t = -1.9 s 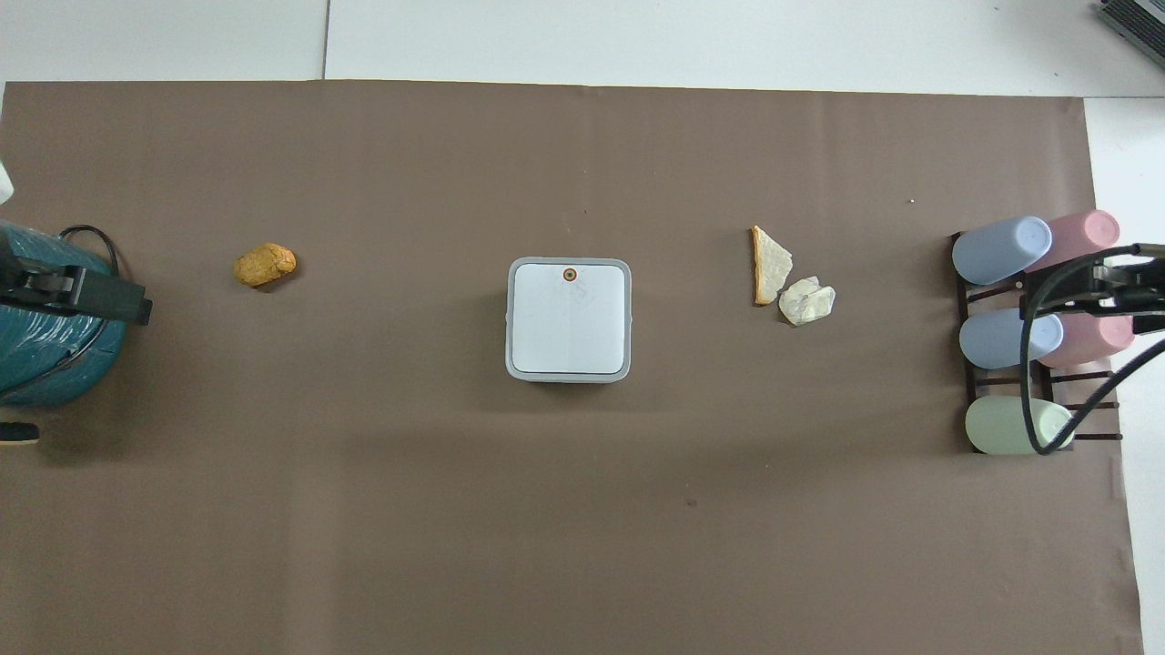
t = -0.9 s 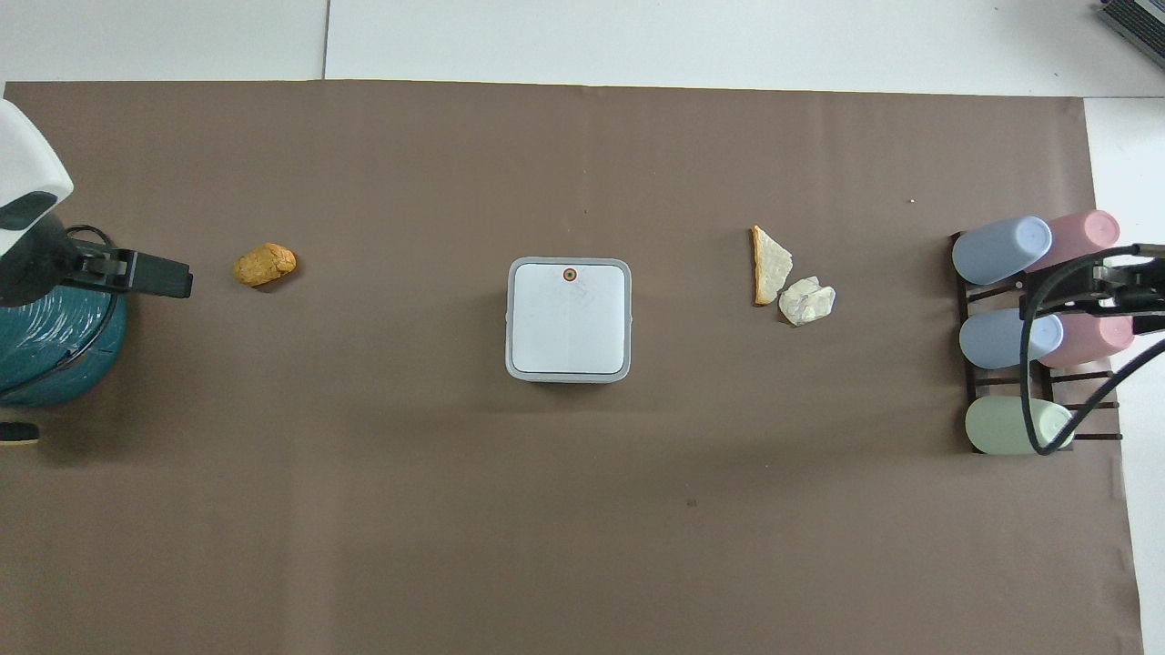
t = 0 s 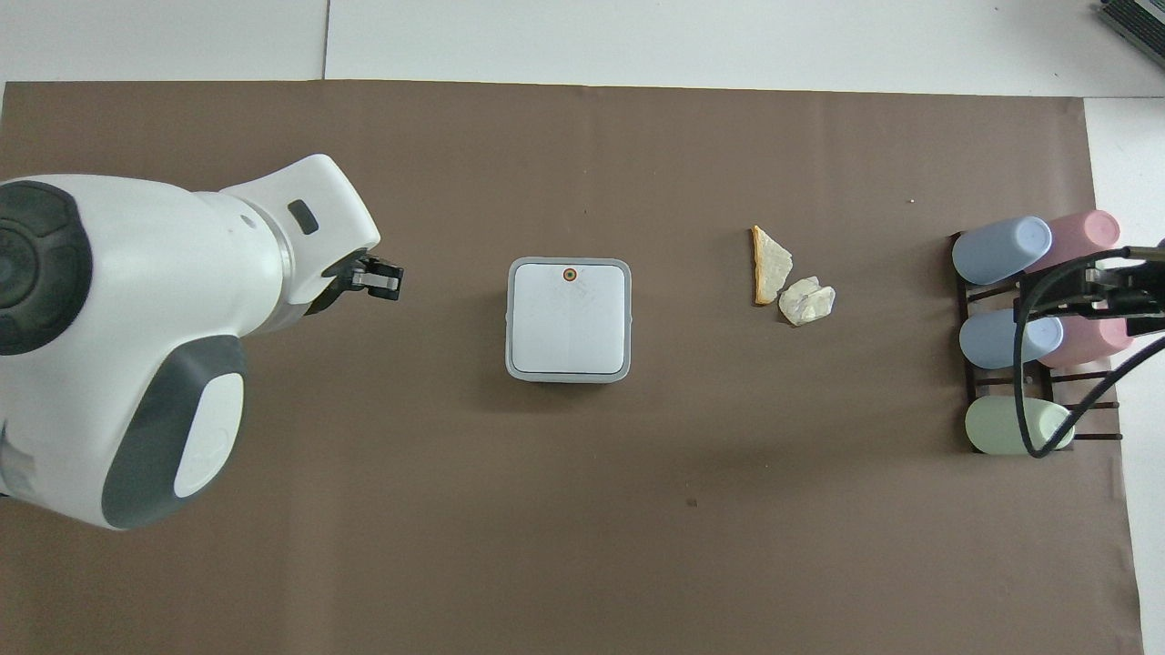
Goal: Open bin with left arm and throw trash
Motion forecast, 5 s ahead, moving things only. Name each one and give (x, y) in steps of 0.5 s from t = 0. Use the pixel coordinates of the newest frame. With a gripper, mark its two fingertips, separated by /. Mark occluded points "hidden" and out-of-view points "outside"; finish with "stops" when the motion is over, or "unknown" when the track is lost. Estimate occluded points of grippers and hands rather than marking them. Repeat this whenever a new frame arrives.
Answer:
white bin lid: (570, 318) (570, 318) (570, 318) (570, 318) (570, 318) (570, 331) (570, 335) (568, 349) stops
crumpled white paper: (806, 300) (806, 300) (806, 300) (806, 300) (806, 300) (806, 300) (806, 300) (806, 300) (808, 300) (797, 266) (646, 236)
robot's left gripper: (413, 265)/(412, 265) (530, 280)/(529, 279) (581, 256)/(580, 255) (580, 272)/(580, 272) (578, 274)/(577, 274) (538, 299)/(537, 299) (457, 322)/(457, 322) (368, 283)/(361, 282) (327, 254)/(264, 246) (283, 245)/(211, 232) (283, 262)/(219, 243)
robot's right gripper: (1130, 331)/(1024, 318) (1134, 338)/(1027, 326) (1133, 344)/(1026, 331) (1117, 333)/(1010, 323) (1059, 303)/(963, 291) (927, 298)/(854, 270) (862, 304)/(804, 274) (826, 313)/(785, 293) (810, 302)/(809, 302) (793, 257)/(791, 257) (644, 237)/(642, 236)

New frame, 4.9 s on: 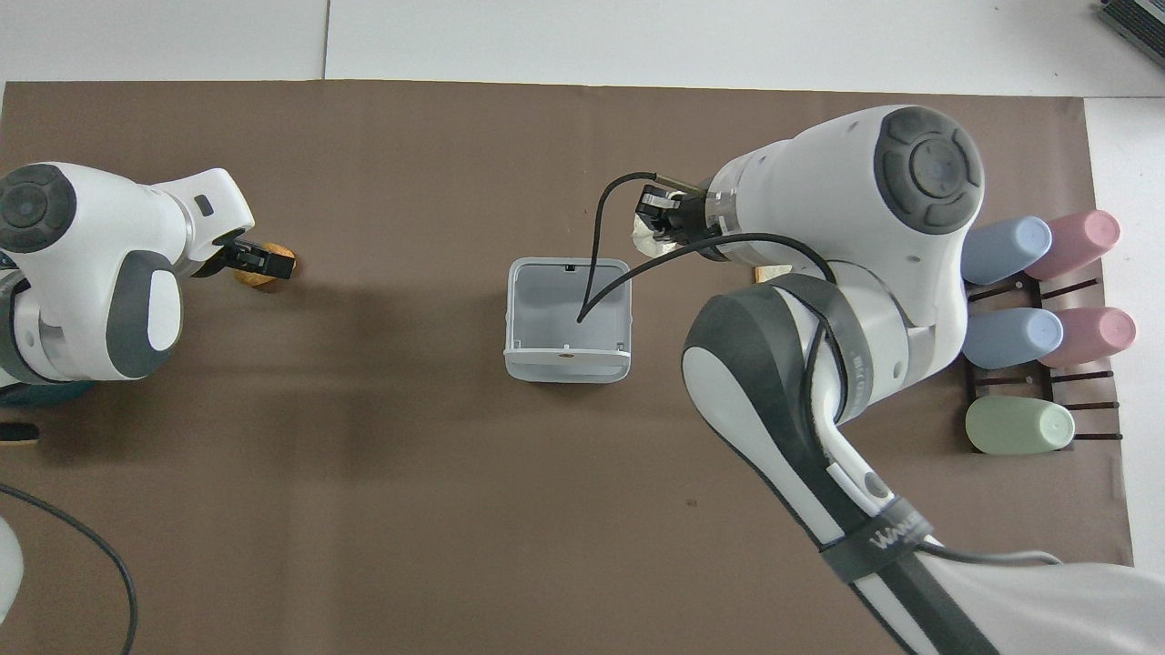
brown food nugget: (266, 266) (266, 266) (271, 263) (275, 252) (303, 230) (399, 237) hidden hidden (541, 313) stops
triangular bread slice: (768, 266) hidden (768, 266) (768, 266) (768, 266) (768, 266) (768, 266) (768, 266) (770, 266) (789, 250) hidden
crumpled white paper: (655, 233) (590, 257) (555, 306) (557, 330) (556, 332) (555, 333) (555, 333) (556, 333) (558, 337) stops
robot's left gripper: (280, 260)/(215, 241) (290, 278)/(230, 256) (280, 274)/(240, 259) (268, 267)/(243, 258) (265, 253)/(237, 241) (391, 255)/(366, 236) (500, 272)/(478, 249) (545, 293)/(516, 259) (564, 311)/(515, 252) (450, 286)/(389, 239) (306, 292)/(224, 268)
robot's right gripper: (664, 233)/(663, 232) (567, 286)/(565, 285) (576, 311)/(556, 303) (611, 306)/(542, 279) (744, 233)/(672, 215) (803, 247)/(738, 252) (802, 281)/(742, 267) (790, 286)/(745, 275) (771, 281)/(756, 277) (787, 270)/(779, 268) (782, 258)/(772, 256)

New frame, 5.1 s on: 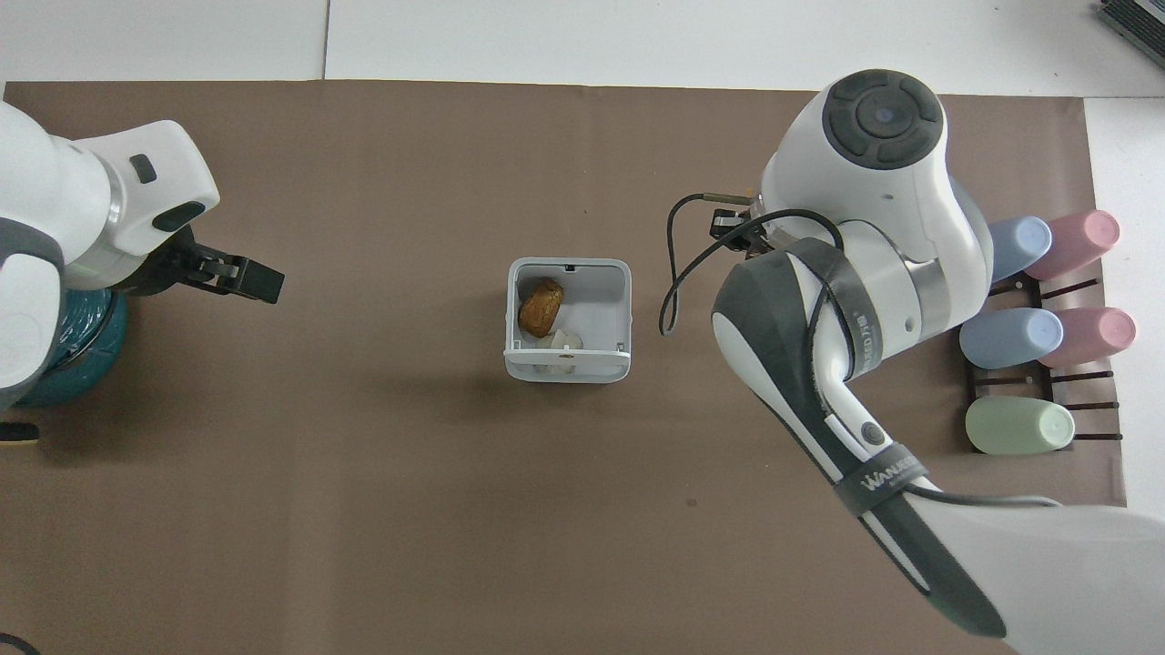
robot's left gripper: (264, 289)/(177, 270) (183, 308)/(83, 301) (176, 317)/(72, 314) (175, 317)/(70, 314) (177, 319)/(73, 315) (179, 319)/(75, 315) (174, 317)/(71, 314) (173, 313)/(69, 310) (164, 310)/(59, 308) stops
robot's right gripper: (755, 255)/(746, 253) (615, 282)/(605, 281) (571, 306)/(562, 306) (589, 317)/(553, 314) (612, 308)/(538, 302) (778, 207)/(699, 191) (956, 203)/(863, 188) (1146, 252)/(1039, 238) outside/(1091, 284) outside/(1063, 302) (1163, 311)/(1059, 302)

